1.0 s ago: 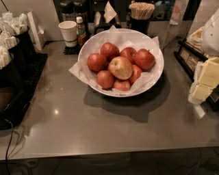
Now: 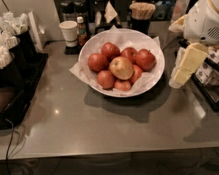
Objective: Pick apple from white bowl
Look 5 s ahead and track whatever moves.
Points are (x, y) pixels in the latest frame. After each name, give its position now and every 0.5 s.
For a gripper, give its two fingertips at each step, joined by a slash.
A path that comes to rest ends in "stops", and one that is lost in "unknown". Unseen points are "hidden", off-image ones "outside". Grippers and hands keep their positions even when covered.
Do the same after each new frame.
robot gripper with yellow fingers: (174, 85)/(170, 29) (154, 76)/(151, 26) (152, 75)/(150, 27) (133, 74)/(129, 30) (124, 76)/(119, 35) (125, 82)/(123, 41) (123, 84)/(122, 46) (119, 85)/(120, 51) (117, 79)/(119, 57) (119, 82)/(121, 58) (118, 91)/(125, 59)

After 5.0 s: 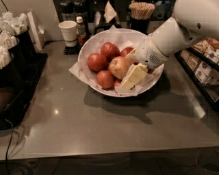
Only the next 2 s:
yellow-red apple: (121, 68) (123, 68) (123, 67) (125, 65) (129, 60)
robot gripper with yellow fingers: (118, 91)/(125, 59) (121, 86)/(126, 60) (122, 80)/(127, 59) (124, 78)/(130, 56) (129, 76)/(134, 52)

